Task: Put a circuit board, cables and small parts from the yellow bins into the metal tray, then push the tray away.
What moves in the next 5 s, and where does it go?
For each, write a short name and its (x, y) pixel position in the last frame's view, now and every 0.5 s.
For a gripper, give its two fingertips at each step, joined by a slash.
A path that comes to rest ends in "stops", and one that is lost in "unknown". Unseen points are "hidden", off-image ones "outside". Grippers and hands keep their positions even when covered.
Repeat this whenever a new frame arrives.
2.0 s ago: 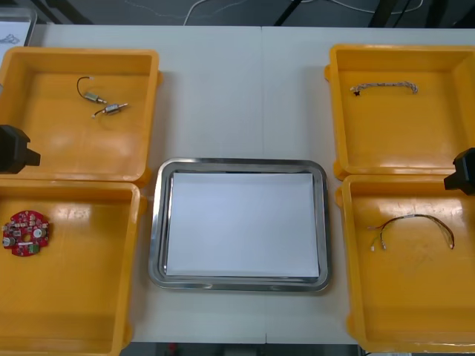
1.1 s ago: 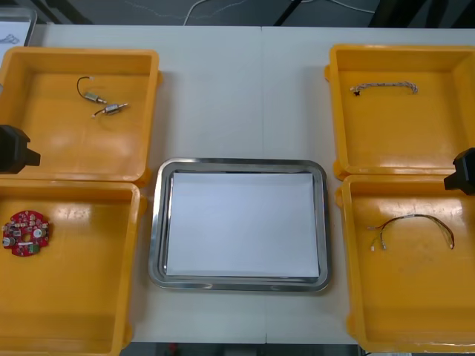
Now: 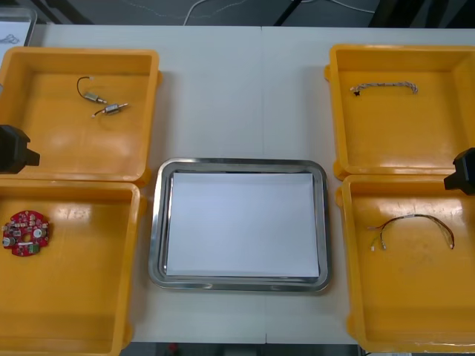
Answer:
left gripper: (39, 156)/(38, 164) (39, 156)/(39, 164) (39, 156)/(39, 164) (39, 156)/(39, 164) (43, 159)/(43, 167) (44, 170)/(45, 179) (34, 186)/(34, 195) (20, 201)/(20, 210) (11, 216)/(11, 225) (20, 231)/(19, 240) (29, 246)/(28, 255)
right gripper: (445, 179)/(446, 188) (445, 179)/(446, 188) (445, 179)/(446, 188) (445, 179)/(446, 188) (445, 179)/(446, 188) (438, 186)/(439, 196) (421, 199)/(425, 211) (404, 206)/(418, 225) (390, 213)/(411, 236) (384, 218)/(404, 242) (378, 223)/(397, 248)

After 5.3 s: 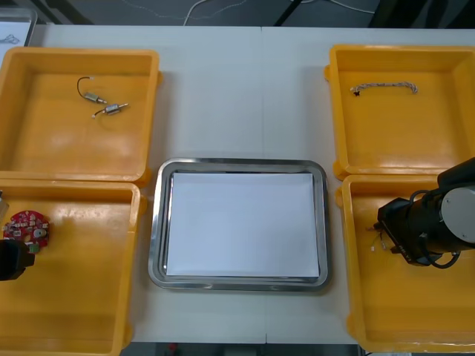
red circuit board: (26, 233) (26, 233) (26, 233) (25, 233) (23, 232) (17, 230) (4, 225) (4, 205) (23, 184) (44, 175) (73, 182)
multicolored branched cable: (412, 227) (410, 226) (410, 228) (414, 242) (415, 255) (413, 259) stops
left gripper: (34, 255)/(33, 264) (39, 251)/(24, 255) (43, 247)/(15, 248) (39, 246)/(19, 247) (34, 244)/(23, 245) (28, 242)/(18, 243) (16, 237)/(6, 238) (13, 220)/(3, 222) (34, 192)/(25, 197) (57, 176)/(49, 182) (87, 183)/(78, 187)
right gripper: (375, 226)/(393, 251) (376, 226)/(386, 242) (379, 230)/(384, 238) (386, 249)/(392, 257) (390, 263)/(398, 274) (389, 259)/(407, 280) (388, 247)/(414, 273) (406, 245)/(435, 263) (407, 243)/(436, 261) (409, 245)/(437, 262) (409, 252)/(435, 268)

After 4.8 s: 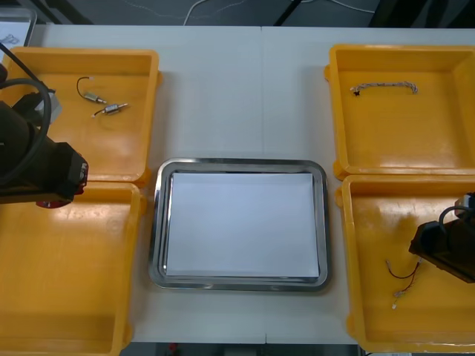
red circuit board: (58, 179) (95, 186) hidden hidden hidden hidden hidden hidden hidden (194, 247) (194, 247)
multicolored branched cable: (412, 262) (412, 262) (412, 262) (412, 262) (413, 264) (430, 242) (444, 218) (445, 200) (445, 191) (433, 195) (386, 199)
left gripper: (73, 178)/(64, 182) (108, 190)/(99, 194) (157, 200)/(147, 204) (192, 225)/(183, 227) (194, 246)/(185, 248) (199, 253)/(189, 255) (202, 255)/(189, 257) (208, 255)/(185, 257) (213, 250)/(183, 253) (208, 229)/(178, 235) (170, 166)/(153, 182)
right gripper: (410, 249)/(439, 267) (407, 256)/(430, 268) (404, 254)/(425, 268) (402, 257)/(422, 268) (411, 262)/(419, 268) (432, 243)/(438, 247) (448, 220)/(454, 224) (452, 204)/(457, 210) (453, 194)/(458, 202) (440, 194)/(445, 201) (390, 196)/(395, 203)

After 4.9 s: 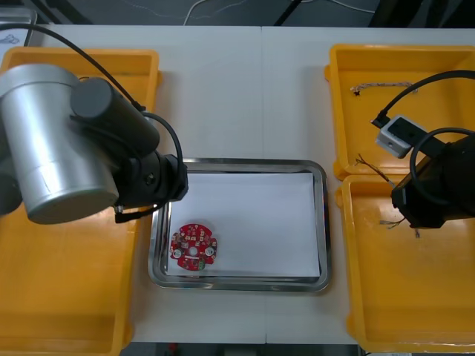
multicolored branched cable: (394, 196) (351, 214) hidden hidden (254, 253) (250, 254) (252, 257) (255, 260) stops
left gripper: (180, 177)/(160, 191) (129, 122)/(125, 144) (86, 107)/(85, 123) (65, 111)/(60, 119) (67, 117)/(61, 123) (95, 110)/(89, 115) (101, 103)/(95, 108) (110, 107)/(103, 112) (112, 105)/(107, 112) (110, 103)/(114, 113) (110, 102)/(117, 114)
right gripper: (399, 193)/(405, 200) (354, 211)/(359, 217) (308, 239)/(312, 246) (276, 253)/(277, 261) (250, 251)/(250, 259) (247, 256)/(247, 264) (251, 262)/(251, 274) (265, 254)/(263, 276) (291, 225)/(284, 245) (327, 176)/(322, 196) (368, 147)/(383, 161)

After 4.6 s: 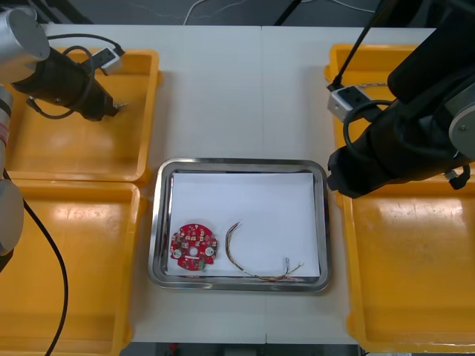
small silver motor with wire: (111, 109) (111, 109) (112, 109) (114, 108) (106, 104) (94, 99) (79, 75) hidden hidden hidden hidden
left gripper: (110, 102)/(116, 113) (110, 102)/(117, 114) (110, 103)/(117, 114) (111, 104)/(117, 113) (103, 102)/(108, 109) (90, 96)/(94, 105) (76, 72)/(81, 81) (109, 102)/(113, 110) (152, 145)/(157, 152) (179, 174)/(184, 179) (191, 182)/(197, 186)
right gripper: (334, 166)/(330, 186) (376, 142)/(396, 155) (409, 120)/(443, 129) (428, 100)/(461, 109) (428, 87)/(450, 96) (414, 78)/(420, 89) (410, 77)/(415, 90) (406, 78)/(408, 91) (401, 79)/(401, 92) (397, 79)/(397, 91) (397, 83)/(397, 90)

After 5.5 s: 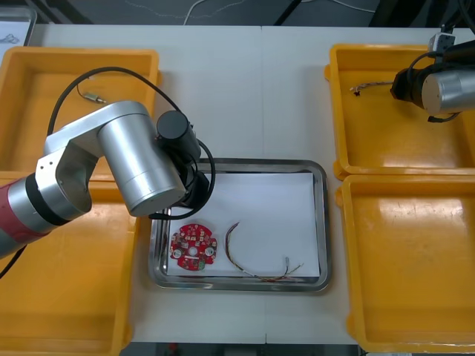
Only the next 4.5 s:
short twisted cable: (383, 86) (381, 90) (380, 93) (378, 97) (391, 110) (399, 126) (396, 139) stops
left gripper: (188, 189)/(195, 194) (185, 182)/(195, 189) (181, 175)/(195, 185) (178, 168)/(195, 180) (154, 120)/(157, 145) (109, 100)/(100, 123) (81, 118)/(49, 124) (76, 103)/(49, 119) (71, 86)/(49, 107) (77, 74)/(60, 96)
right gripper: (397, 84)/(397, 90) (398, 89)/(398, 95) (400, 95)/(400, 101) (401, 100)/(401, 107) (418, 115)/(420, 121) (428, 129)/(432, 137) (426, 139)/(428, 147) (421, 142)/(425, 150) (410, 147)/(415, 153) (397, 152)/(402, 158)

